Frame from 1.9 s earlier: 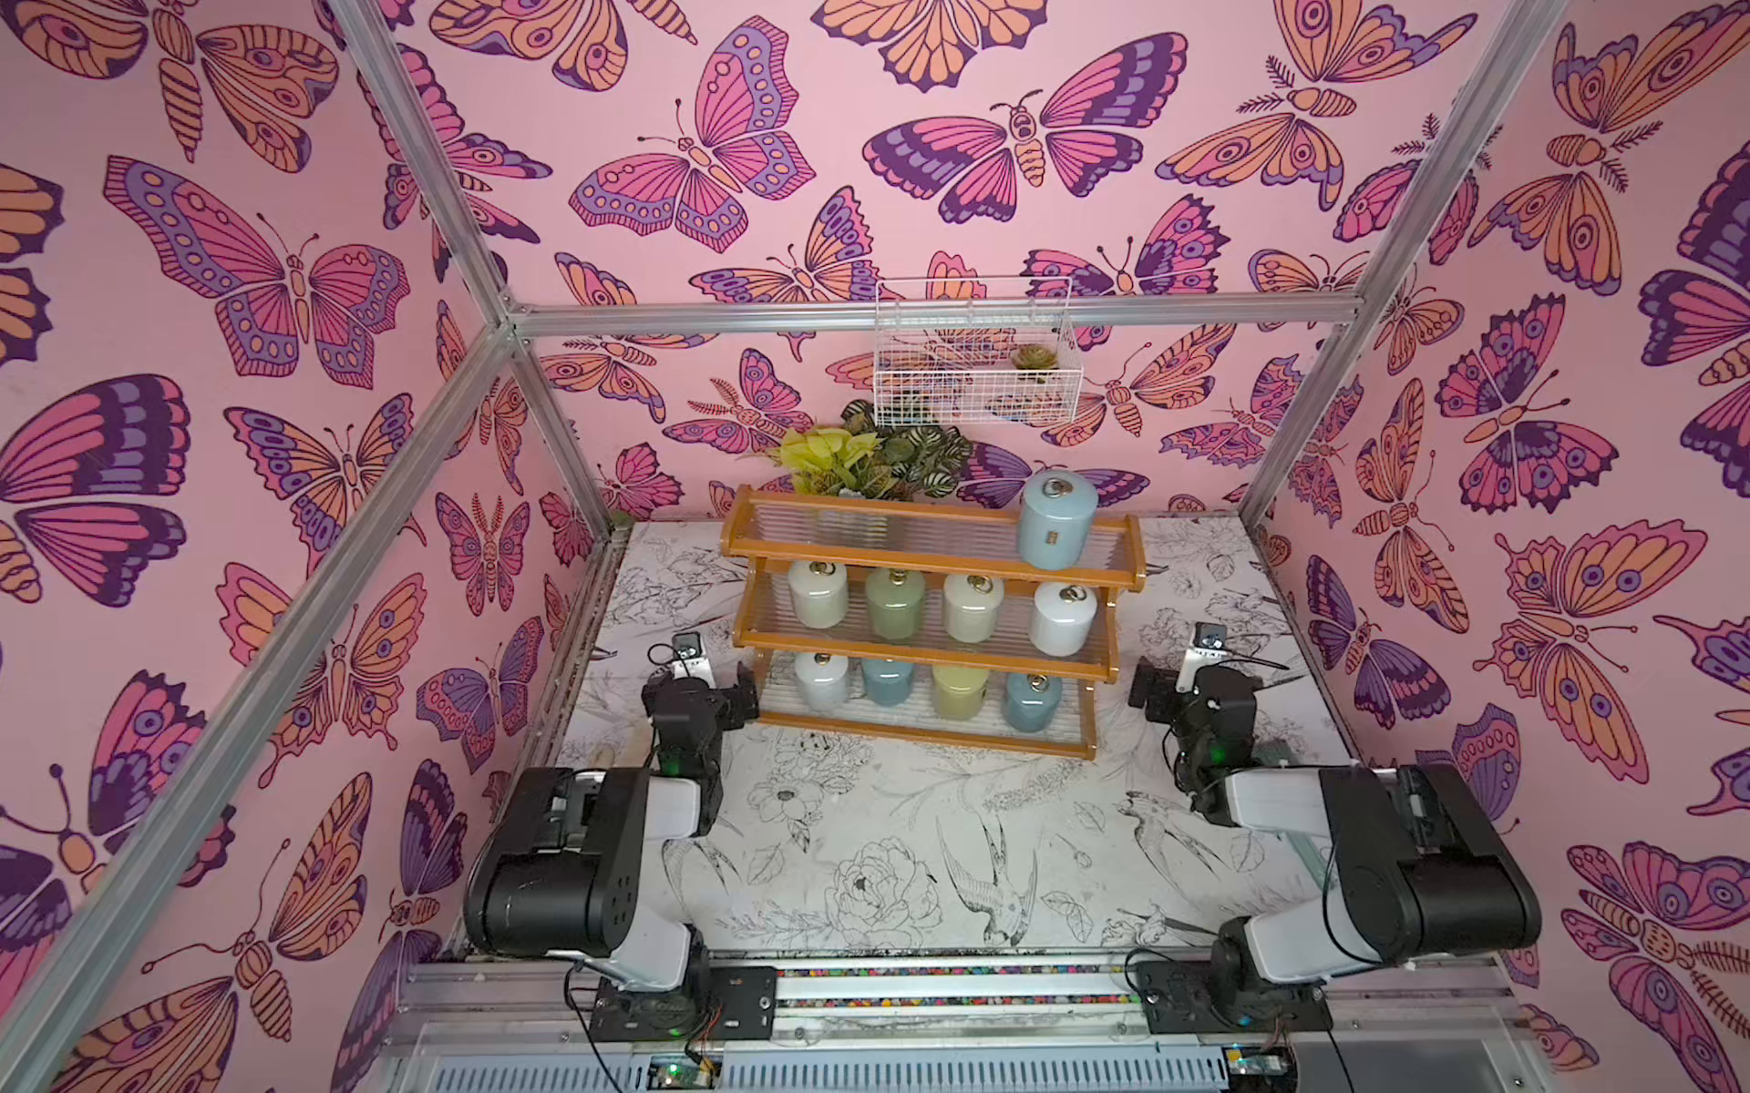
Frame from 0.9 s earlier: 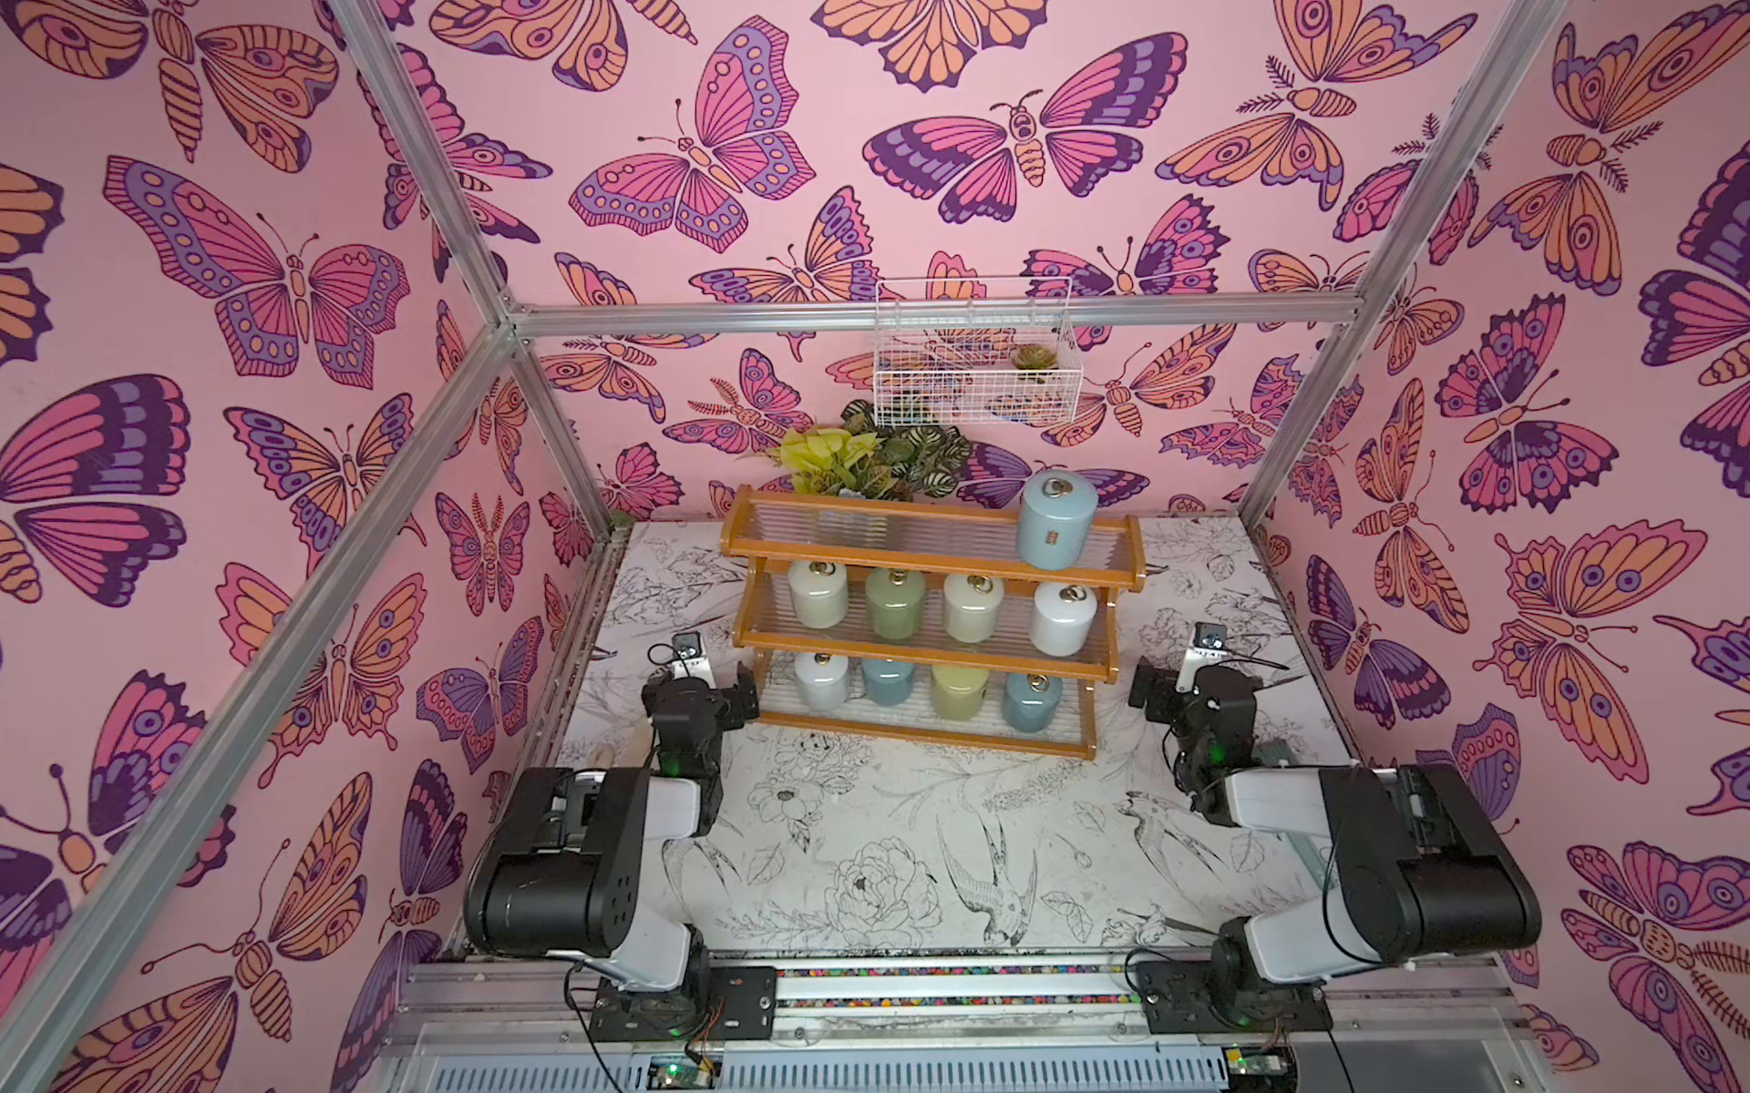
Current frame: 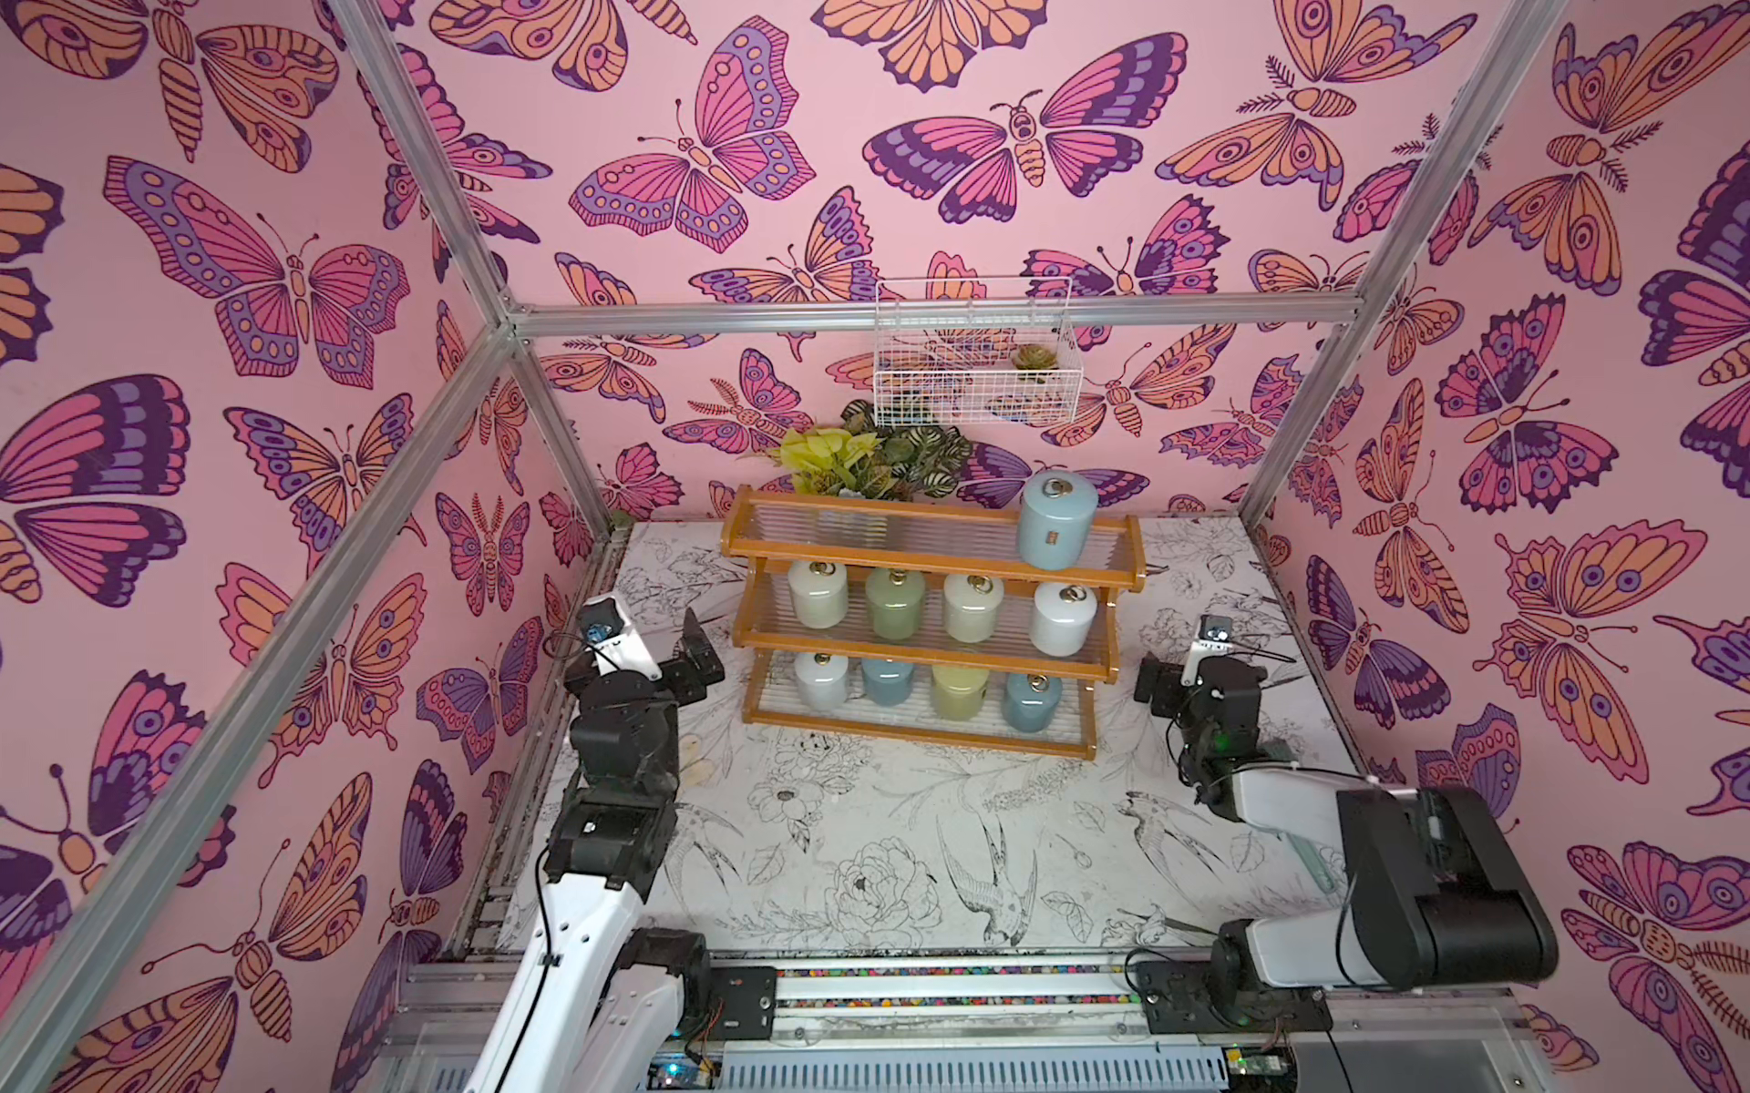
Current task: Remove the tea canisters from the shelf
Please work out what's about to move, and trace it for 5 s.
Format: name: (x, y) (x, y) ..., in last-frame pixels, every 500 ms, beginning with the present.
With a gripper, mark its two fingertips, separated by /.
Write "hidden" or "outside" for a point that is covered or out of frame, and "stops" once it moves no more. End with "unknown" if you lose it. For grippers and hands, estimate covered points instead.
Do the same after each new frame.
robot's left gripper: (607, 639)/(690, 613) (694, 638)/(768, 631) (729, 641)/(797, 648) (775, 640)/(832, 667) stops
robot's right gripper: (1151, 655)/(1222, 666) (1228, 570)/(1316, 591) (1139, 560)/(1220, 542) (1077, 556)/(1144, 514) (1050, 536)/(1112, 494) (1034, 519)/(1095, 480) (1023, 512)/(1080, 476) (1019, 512)/(1077, 476) (1017, 509)/(1073, 474) stops

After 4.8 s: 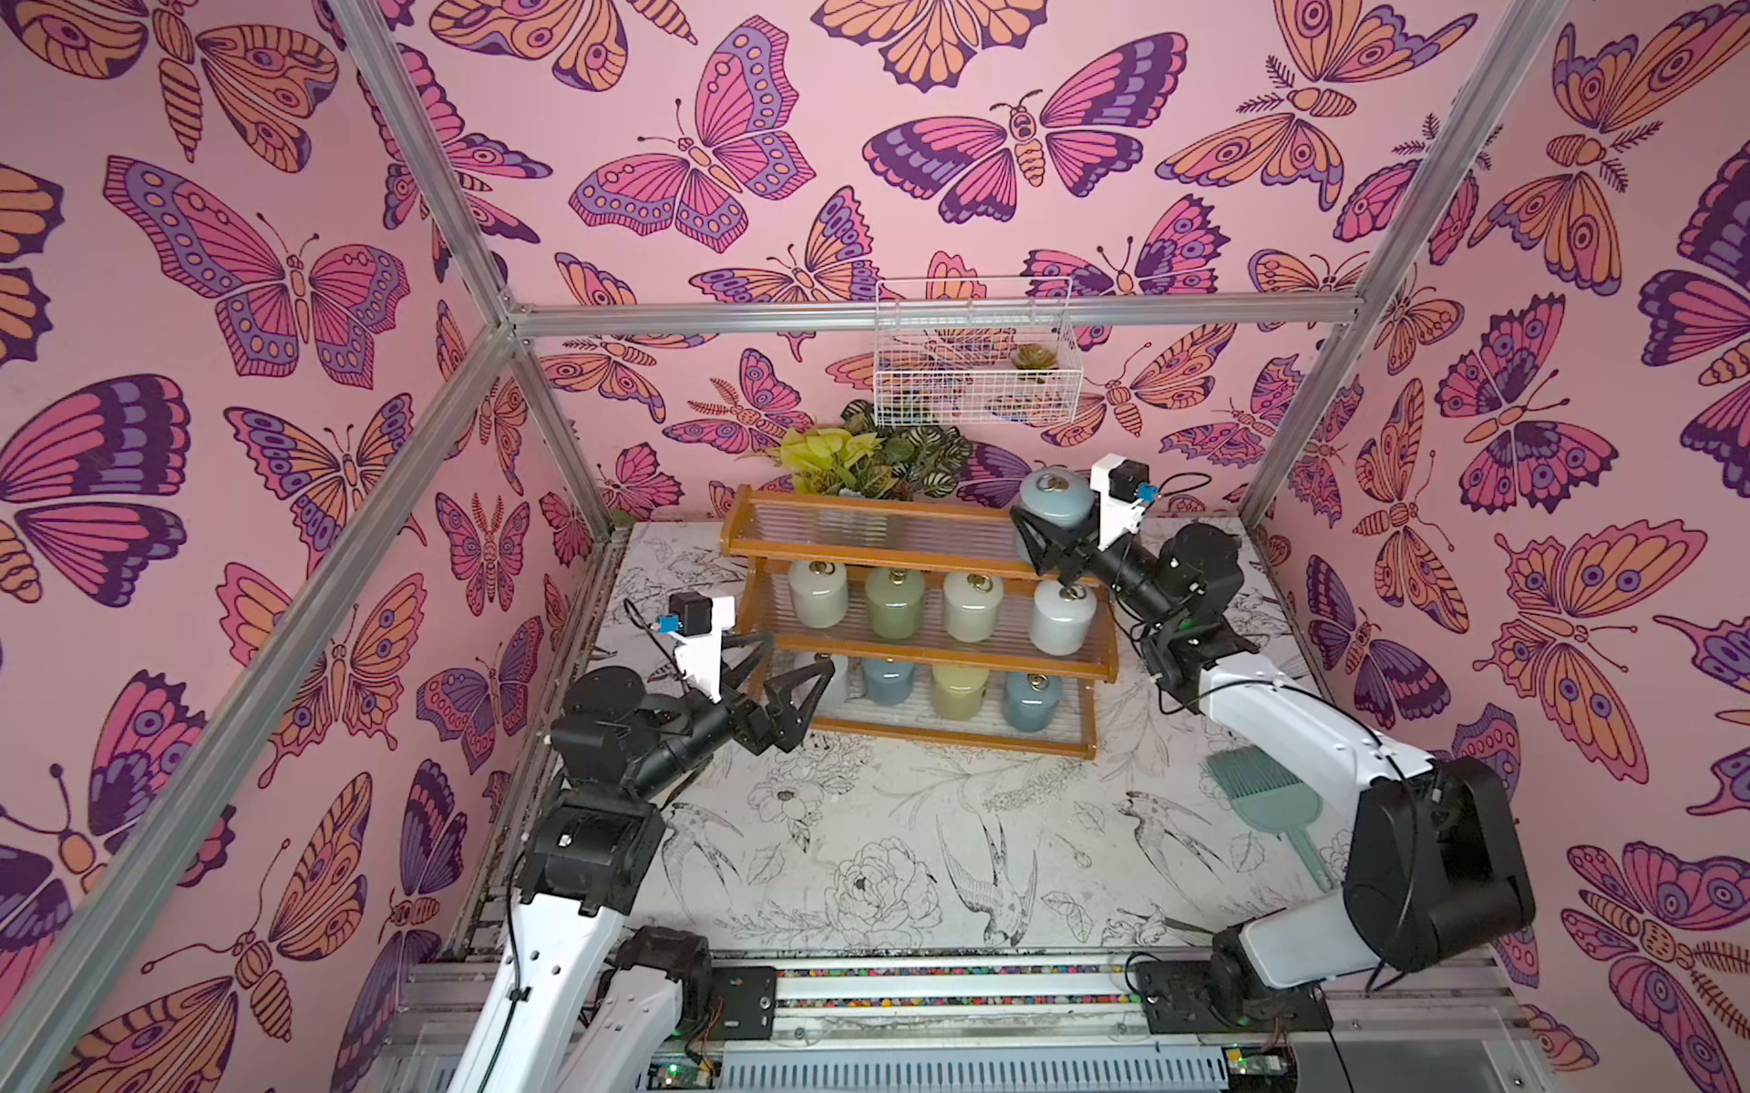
large blue tea canister: (1053, 516) (1055, 516) (1052, 513) (1014, 544) (956, 595) (901, 644) (849, 689) (813, 717) (778, 745) (751, 767) (757, 765)
robot's left gripper: (774, 636)/(831, 665) (773, 636)/(831, 665) (770, 635)/(829, 663) (760, 636)/(822, 658) (744, 639)/(810, 659) (733, 637)/(802, 654) (728, 642)/(799, 656) stops
robot's right gripper: (1015, 508)/(1060, 477) (1016, 508)/(1061, 477) (1020, 505)/(1065, 470) (972, 549)/(1011, 494) (905, 629)/(932, 565) (843, 681)/(865, 622) (813, 718)/(832, 661) (754, 783)/(768, 724) (724, 795)/(742, 740) (718, 781)/(742, 727) (735, 794)/(763, 732)

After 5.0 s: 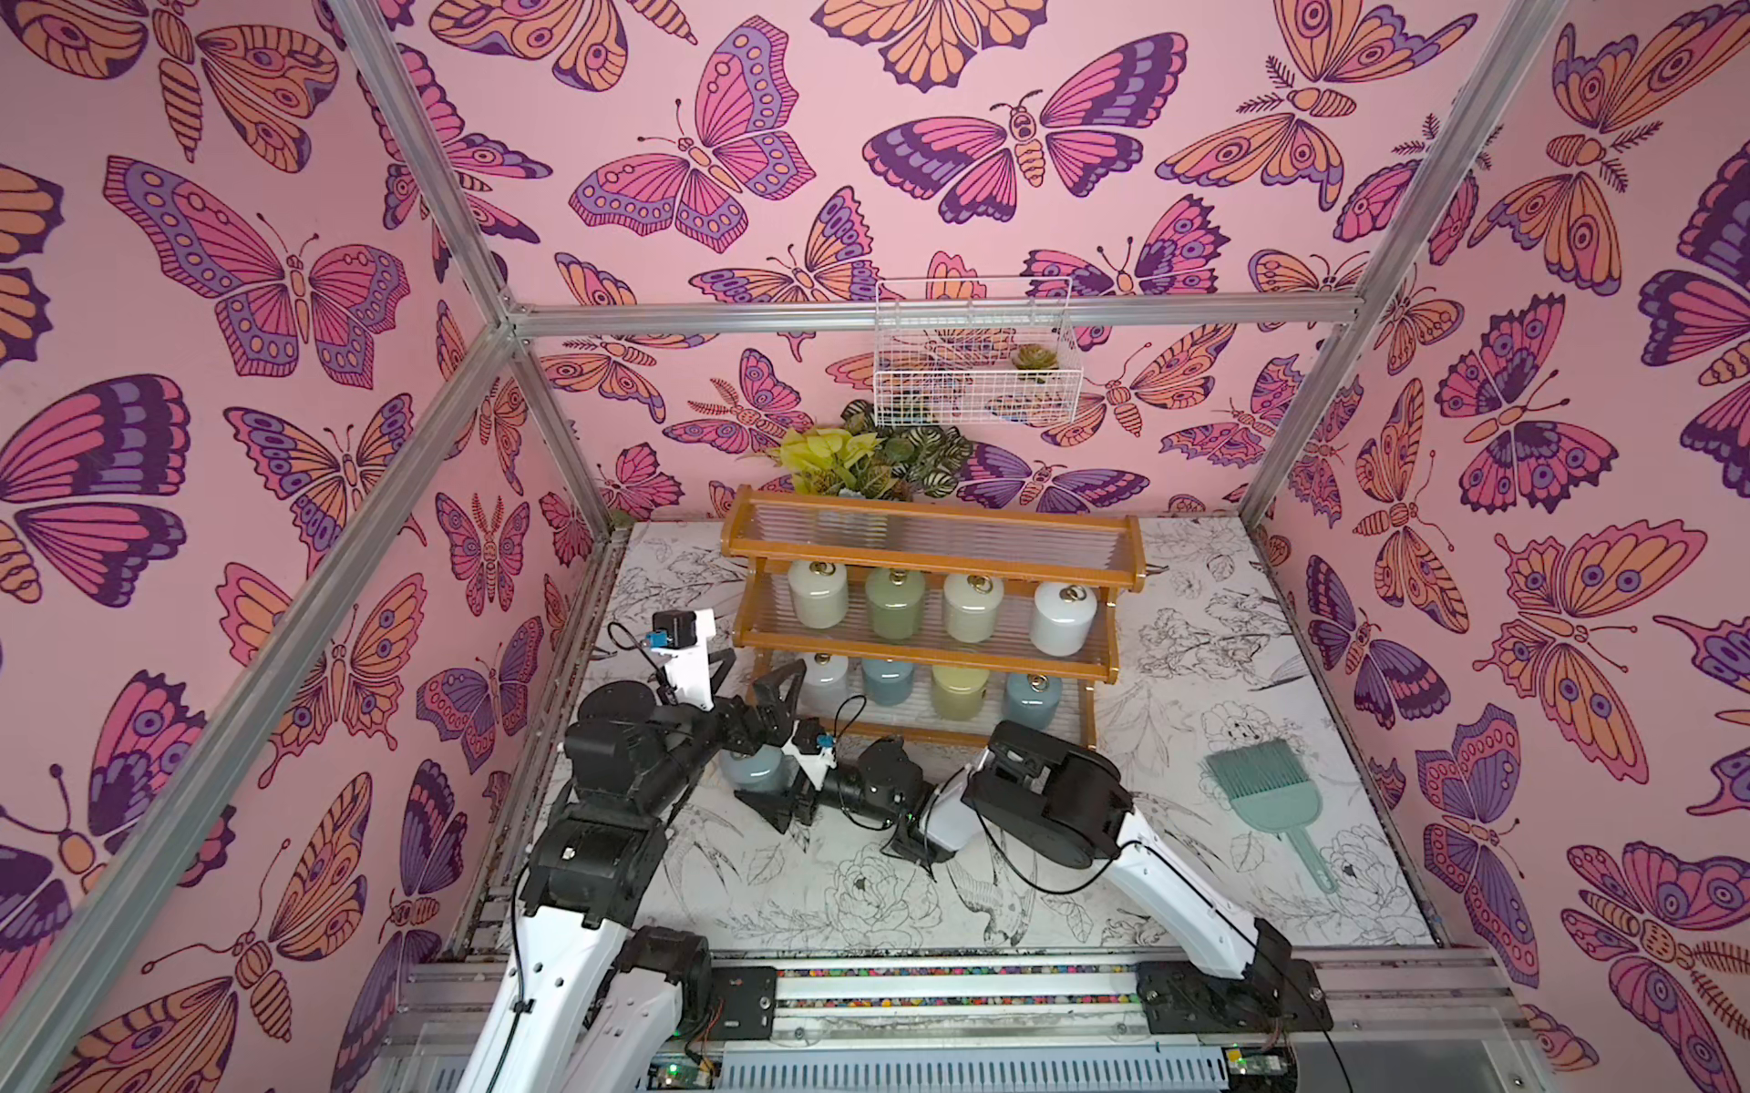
white tea canister: (1061, 618) (1061, 618) (1061, 618) (1061, 618) (1061, 618) (1061, 618) (1061, 616) (1059, 615) (1053, 617) (1044, 620) (1026, 637)
robot's right gripper: (735, 794)/(763, 732) (791, 740)/(829, 676) (937, 664)/(1008, 618) (1066, 665)/(1145, 650) (1056, 658)/(1130, 643) (1040, 616)/(1112, 602) (1026, 603)/(1096, 591) (1023, 601)/(1092, 591) (1029, 594)/(1086, 587) (1014, 605)/(1068, 589) (1005, 619)/(1055, 594)

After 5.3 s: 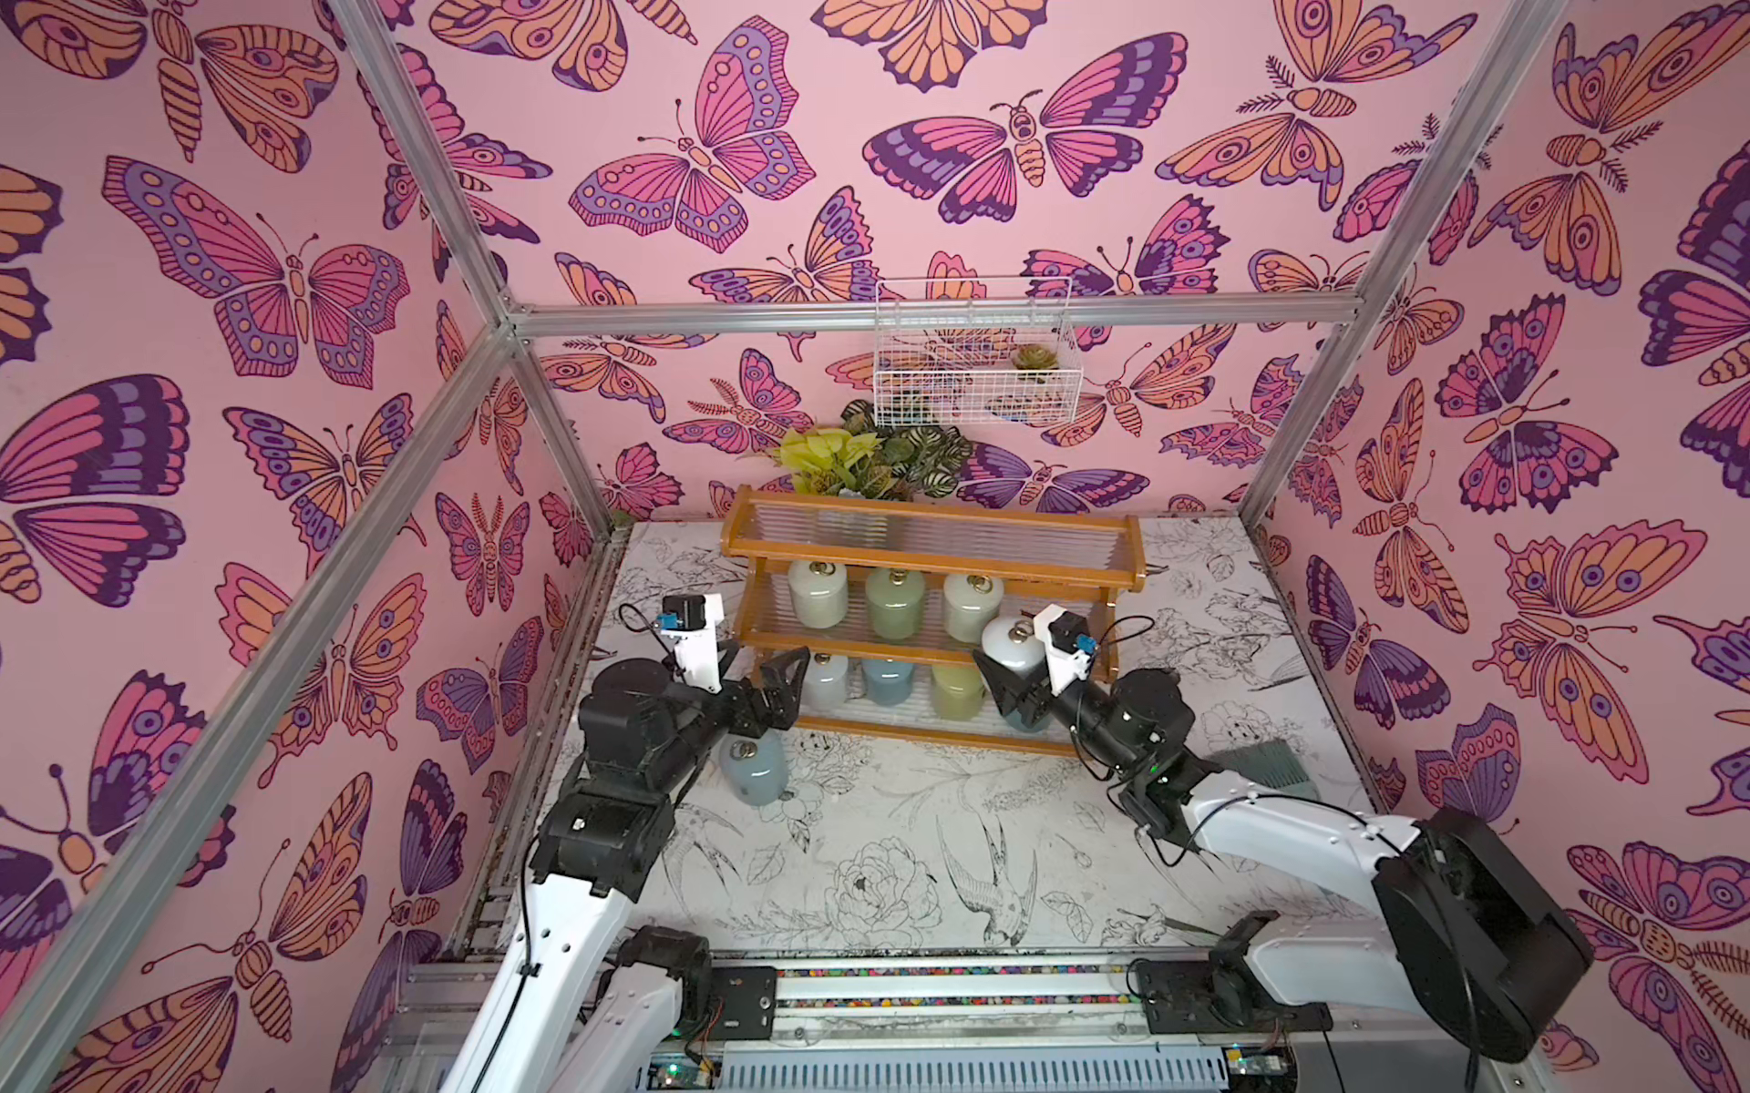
white tea canister: (1014, 650) (924, 713) (842, 757) (822, 756) (802, 755) (782, 754) stops
robot's right gripper: (974, 653)/(1018, 618) (884, 727)/(917, 677) (807, 778)/(834, 723) (796, 796)/(822, 745) (770, 782)/(797, 734) (747, 768)/(777, 721) (749, 780)/(784, 724) (778, 748)/(818, 683) (865, 680)/(922, 615) (969, 653)/(1037, 606) (977, 665)/(1043, 628)

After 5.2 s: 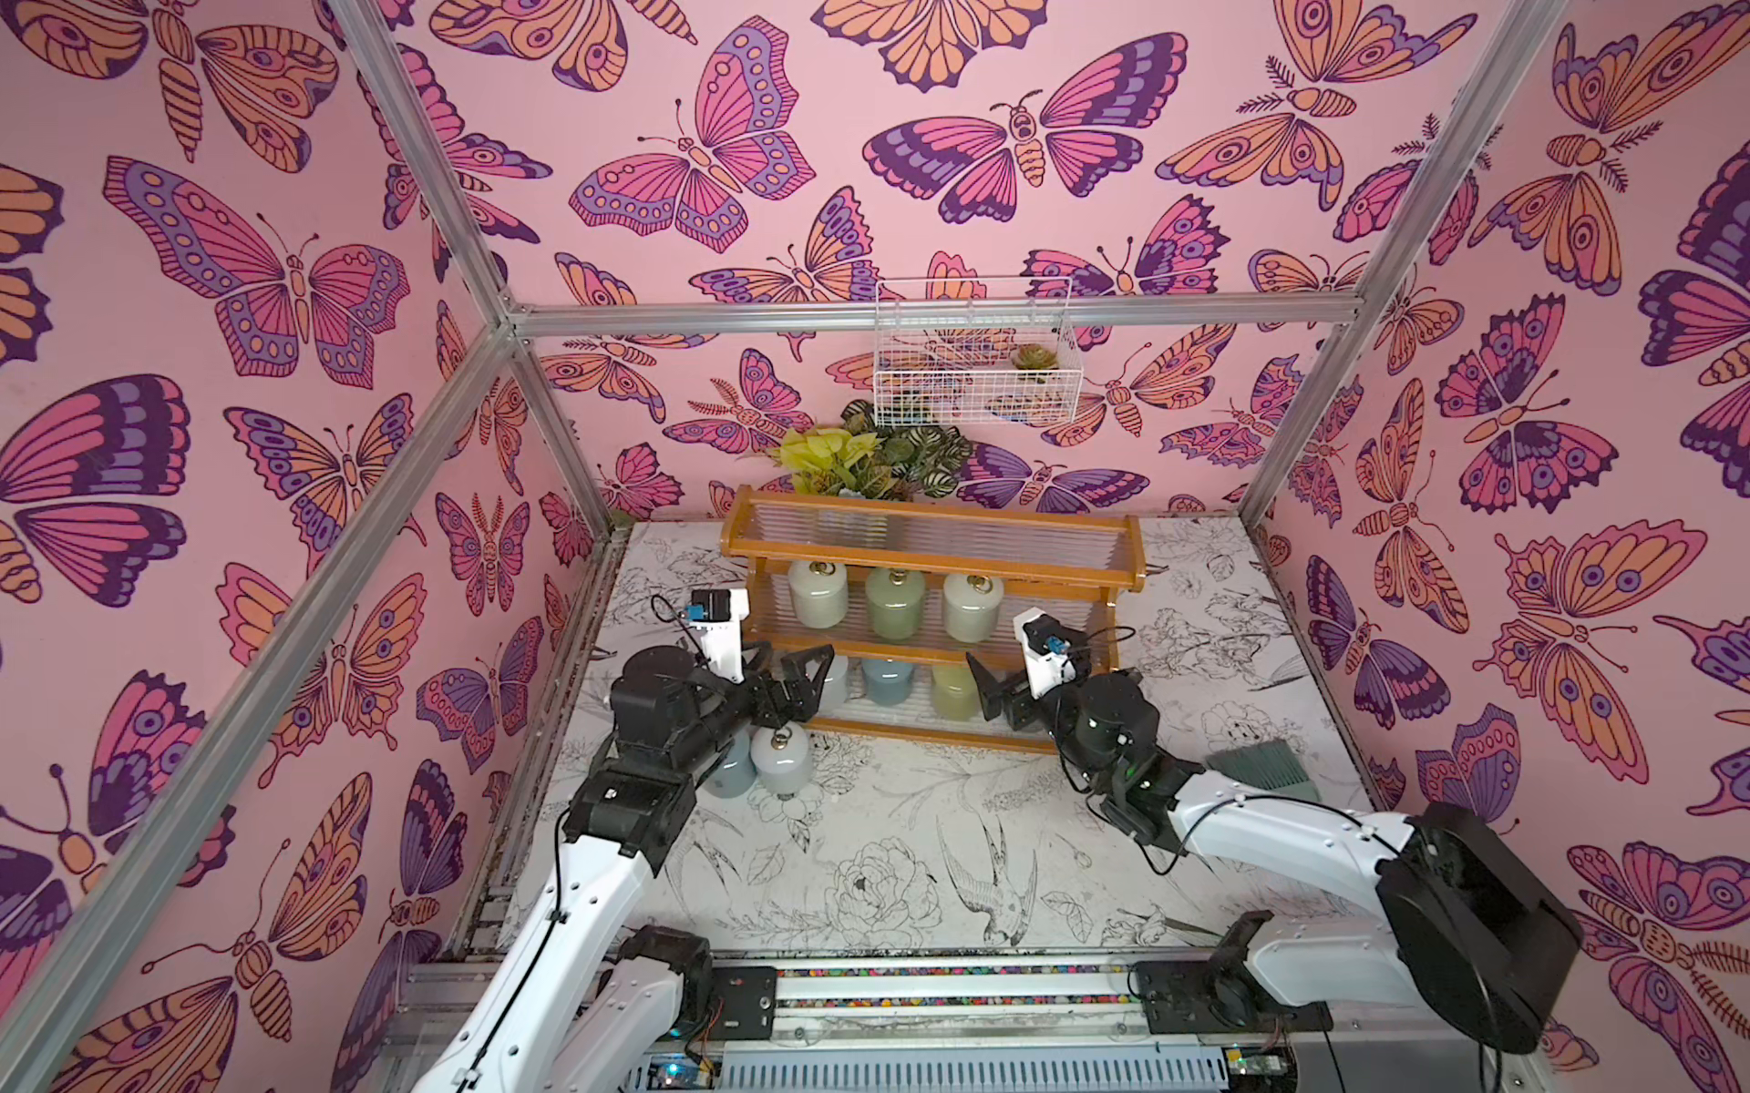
cream tea canister: (971, 607) (971, 607) (971, 607) (971, 607) (968, 607) (965, 607) (970, 611) (971, 627) (940, 663) (902, 703) (864, 743)
robot's right gripper: (969, 654)/(1034, 620) (958, 624)/(1023, 593) (944, 605)/(1008, 576) (931, 604)/(993, 577) (930, 593)/(988, 569) (934, 591)/(984, 570) (939, 596)/(989, 574) (936, 619)/(982, 588) (919, 654)/(958, 611) (862, 729)/(890, 674) (826, 768)/(850, 714)

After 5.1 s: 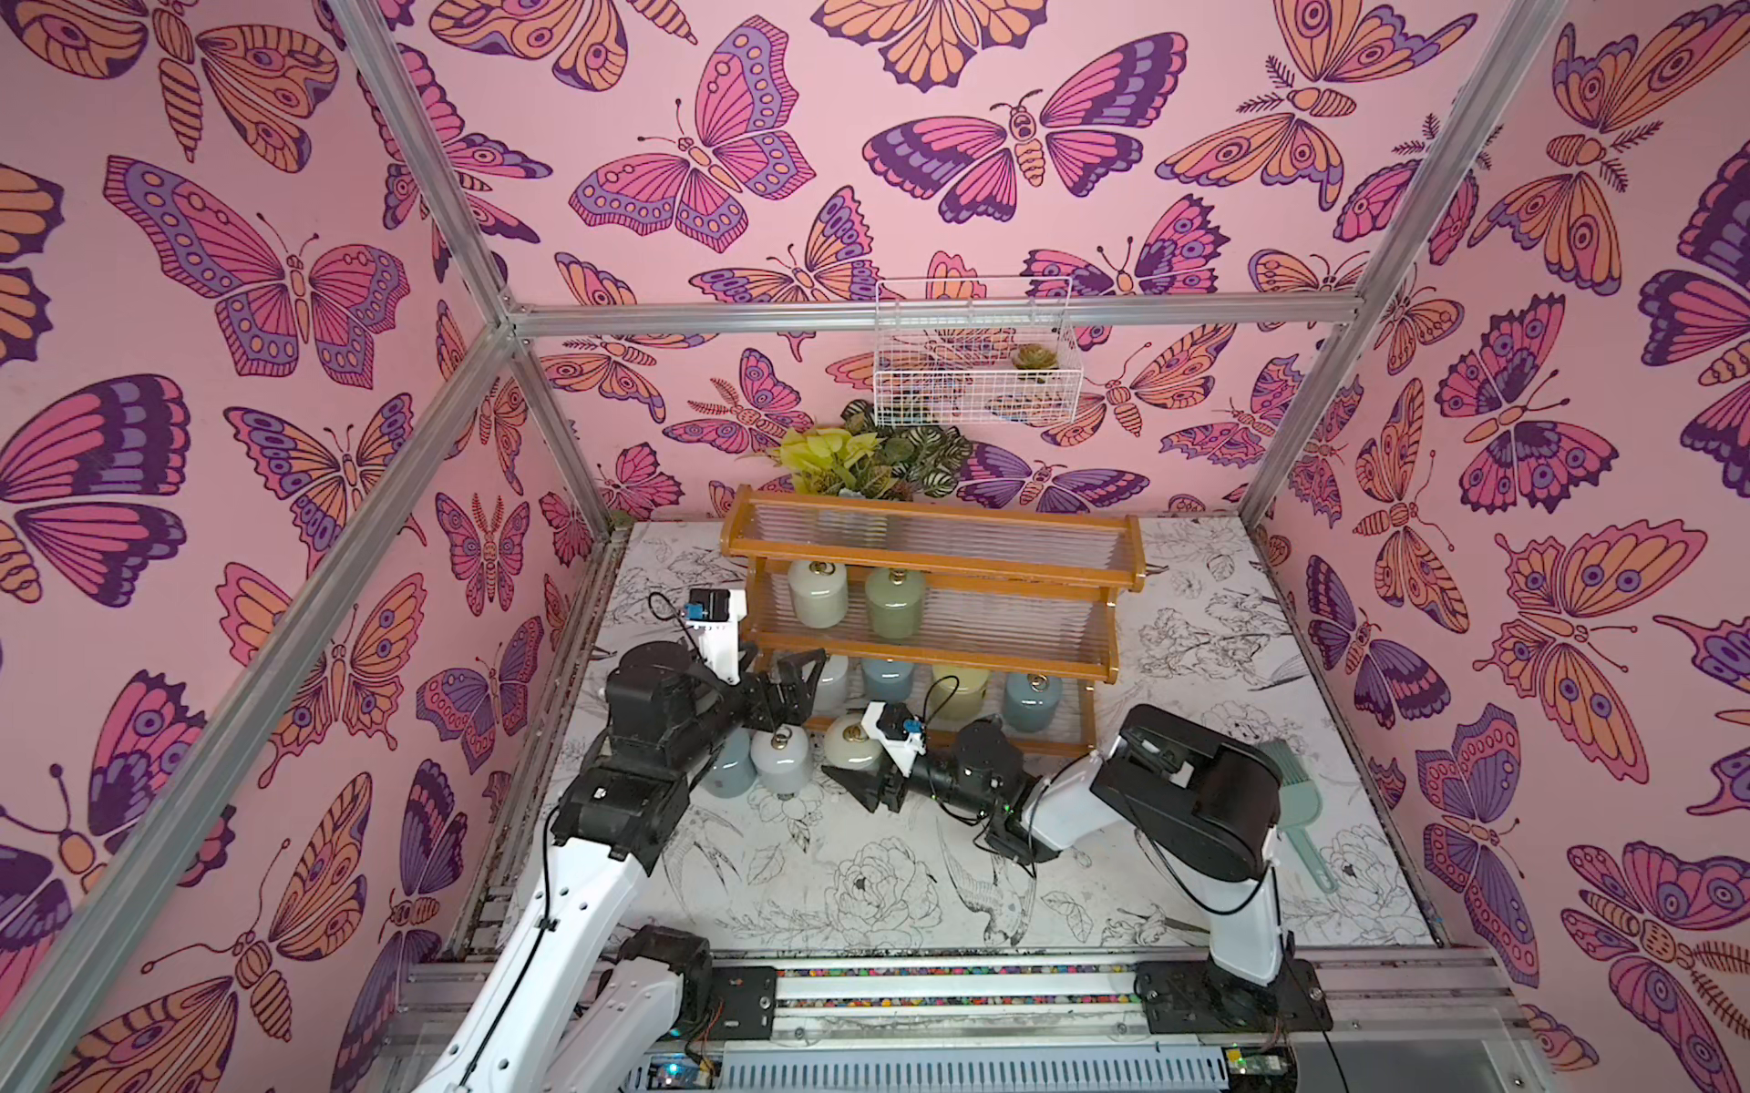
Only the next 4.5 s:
cream tea canister: (856, 751) (841, 751) (826, 751) (816, 755) stops
robot's right gripper: (823, 768)/(847, 716) (815, 778)/(839, 729) (801, 769)/(826, 723) (777, 773)/(800, 726) (783, 797)/(810, 738) (810, 762)/(843, 700) (843, 688)/(895, 627) (889, 639)/(949, 596) (883, 622)/(943, 587) (864, 607)/(924, 573)

